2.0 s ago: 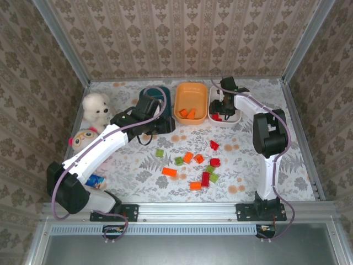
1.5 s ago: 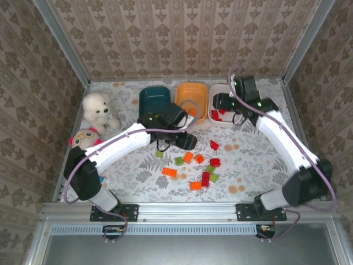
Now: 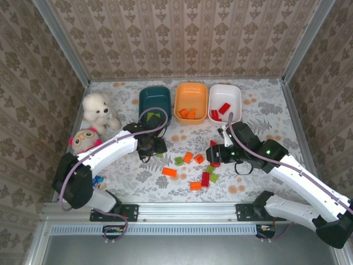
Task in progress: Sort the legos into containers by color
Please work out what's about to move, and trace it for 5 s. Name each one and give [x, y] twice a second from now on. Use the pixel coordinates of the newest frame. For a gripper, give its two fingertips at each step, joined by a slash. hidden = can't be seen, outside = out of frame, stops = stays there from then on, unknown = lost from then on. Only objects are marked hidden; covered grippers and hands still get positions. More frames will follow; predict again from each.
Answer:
small green lego brick: [159, 153] [159, 153] [160, 150] [161, 141] [162, 131] [163, 120] [165, 118] stops
robot's left gripper: [148, 155]/[161, 150] [153, 152]/[165, 152] [156, 153]/[162, 153] [158, 117]/[164, 117] [155, 103]/[160, 103] [160, 116]/[164, 115] [158, 119]/[168, 117] [145, 109]/[156, 104] [120, 139]/[130, 132] [108, 148]/[119, 140] [109, 148]/[119, 140]
robot's right gripper: [208, 155]/[219, 153] [203, 155]/[215, 153] [202, 154]/[213, 152] [201, 149]/[212, 147] [191, 135]/[202, 134] [192, 133]/[204, 132] [191, 133]/[203, 131] [179, 157]/[188, 147] [167, 175]/[172, 162] [167, 176]/[172, 165] [169, 174]/[171, 168]

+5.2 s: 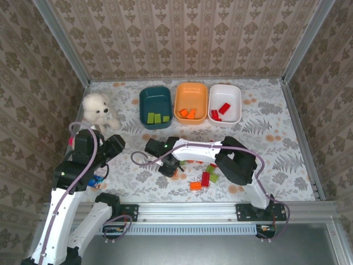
long orange lego brick: [171, 171] hidden [196, 109] [198, 112] [200, 115] stops
robot's left gripper: [110, 147]/[120, 140] [133, 140]/[143, 135] [154, 132]/[164, 128] [157, 130]/[167, 127] [159, 131]/[169, 129] [160, 131]/[170, 131] [170, 139]/[180, 141] [199, 149]/[208, 154] [197, 155]/[205, 162] stops
robot's right gripper: [169, 172]/[171, 167] [184, 112]/[189, 110] [194, 108]/[198, 108] [196, 110]/[202, 111] [193, 110]/[203, 111] [192, 99]/[205, 99] [212, 141]/[225, 140] [228, 150]/[240, 150] [235, 151]/[250, 151] [234, 150]/[249, 150] [233, 149]/[248, 149]

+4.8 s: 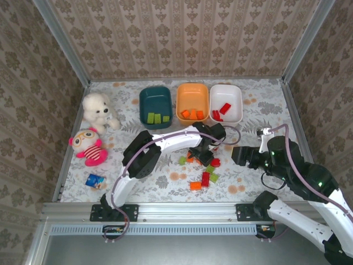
small orange lego brick: [200, 160] [200, 160] hidden hidden hidden hidden hidden hidden [181, 104] stops
robot's left gripper: [196, 156]/[204, 163] [197, 157]/[204, 163] [195, 159]/[202, 166] [196, 159]/[201, 165] [191, 126]/[197, 129] [184, 101]/[190, 102] [184, 107]/[190, 108] [181, 106]/[191, 107] [173, 88]/[186, 86] [154, 137]/[166, 136] [148, 140]/[160, 139]
robot's right gripper: [233, 149]/[248, 149] [232, 149]/[247, 149] [231, 149]/[246, 149] [231, 149]/[246, 149] [228, 145]/[243, 145] [214, 135]/[230, 136] [215, 131]/[230, 133] [216, 132]/[231, 134] [212, 145]/[227, 143] [212, 149]/[226, 148] [210, 146]/[220, 142]

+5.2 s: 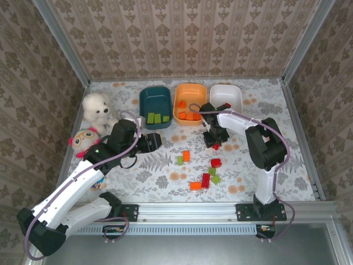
small red lego brick: [215, 145] [217, 145] [228, 119] hidden hidden hidden [224, 118] stops
robot's left gripper: [149, 140]/[160, 139] [153, 140]/[164, 139] [169, 128]/[180, 127] [178, 117]/[188, 116] [177, 122]/[188, 122] [188, 142]/[198, 145] [194, 149]/[204, 154] [209, 159]/[219, 168] [190, 154]/[202, 162] [178, 150]/[191, 154] [183, 154]/[191, 155]
robot's right gripper: [211, 146]/[219, 143] [213, 145]/[217, 144] [225, 112]/[229, 112] [228, 114]/[232, 115] [226, 105]/[237, 107] [227, 107]/[240, 108] [236, 131]/[248, 133] [243, 135]/[257, 138] [241, 136]/[254, 138] [237, 136]/[251, 138] [235, 135]/[249, 138]

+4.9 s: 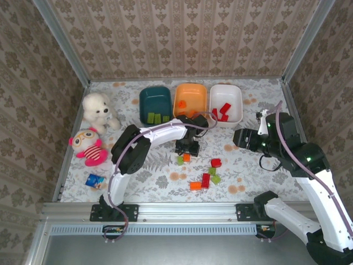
orange lego brick: [186, 156] [188, 148] [192, 114] [193, 101] [193, 106] stops
long red lego brick: [206, 181] [206, 181] [206, 181] [206, 181] [206, 181] [206, 181] [206, 181] [206, 181] [206, 181] [203, 175] [201, 142]
robot's left gripper: [182, 153]/[192, 155] [185, 152]/[191, 153] [191, 105]/[197, 105] [189, 100]/[194, 100] [187, 102]/[197, 101] [184, 85]/[196, 83] [165, 108]/[177, 106] [153, 141]/[165, 140] stops
robot's right gripper: [236, 135]/[249, 138] [234, 135]/[247, 137] [228, 125]/[242, 128] [222, 116]/[235, 120] [222, 117]/[234, 120] [222, 121]/[235, 124] [213, 155]/[226, 156] [203, 179]/[217, 183] [200, 178]/[212, 184] [201, 179]/[207, 183] [195, 135]/[201, 138]

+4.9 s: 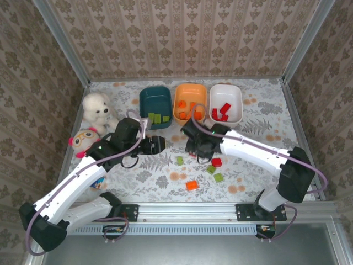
long red lego brick: [195, 151] [226, 106] [229, 108] [232, 110] stops
robot's left gripper: [152, 143]/[164, 143] [161, 135]/[173, 134] [168, 132]/[180, 132] [171, 130]/[182, 131] [187, 139]/[197, 143] [209, 171]/[217, 181] [220, 175]/[226, 186] [219, 173]/[225, 184] [219, 171]/[224, 182] [219, 171]/[224, 181] [216, 173]/[220, 181]
robot's right gripper: [192, 150]/[197, 152] [223, 105]/[228, 107] [228, 111]/[233, 113] [228, 108]/[237, 111] [226, 91]/[236, 95] [242, 133]/[253, 137] [256, 127]/[268, 133] [258, 127]/[270, 133] [256, 126]/[269, 131] stops

